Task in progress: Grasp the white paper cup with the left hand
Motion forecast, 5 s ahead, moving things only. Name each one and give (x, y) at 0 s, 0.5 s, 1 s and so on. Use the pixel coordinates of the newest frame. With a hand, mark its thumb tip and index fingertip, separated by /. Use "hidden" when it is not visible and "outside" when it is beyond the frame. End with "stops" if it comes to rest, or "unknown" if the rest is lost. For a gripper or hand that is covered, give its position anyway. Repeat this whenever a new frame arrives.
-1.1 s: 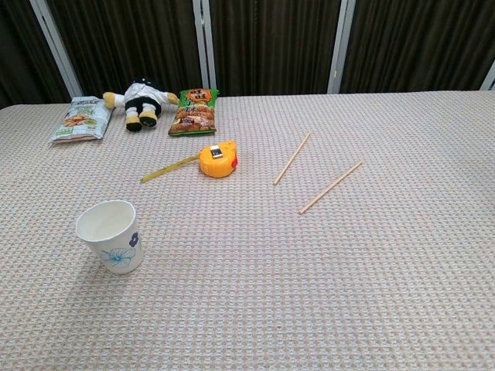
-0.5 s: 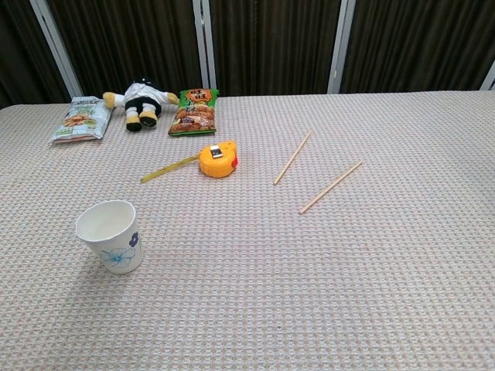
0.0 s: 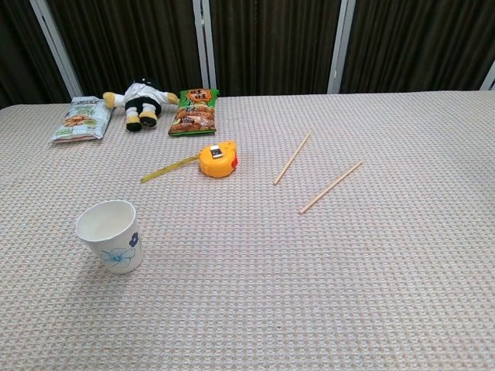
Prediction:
white paper cup with blue flowers: (113, 236) (113, 236) (116, 234) (120, 232) (129, 228) (135, 230) (101, 231) (100, 233) (101, 233) (113, 232) (155, 215)
left robot hand: outside (11, 241)/(54, 167) (67, 245)/(104, 183) (108, 246)/(138, 201) (118, 240)/(139, 196) (121, 246)/(142, 199) (77, 253)/(108, 180) (82, 258)/(115, 194) (112, 262)/(135, 213) (135, 255)/(146, 214) (182, 229)/(183, 188)

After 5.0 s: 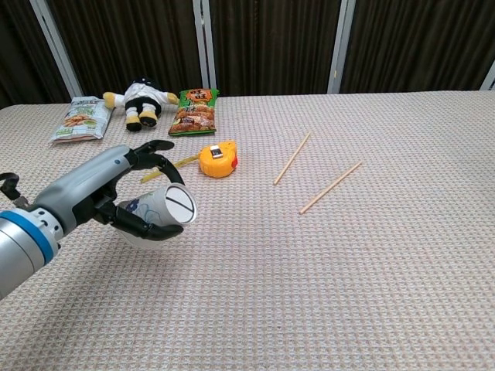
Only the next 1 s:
white paper cup with blue flowers: (155, 215) (155, 247) (139, 242)
left robot hand: (182, 229)/(183, 188) (176, 263)/(178, 220) (127, 264)/(141, 189)

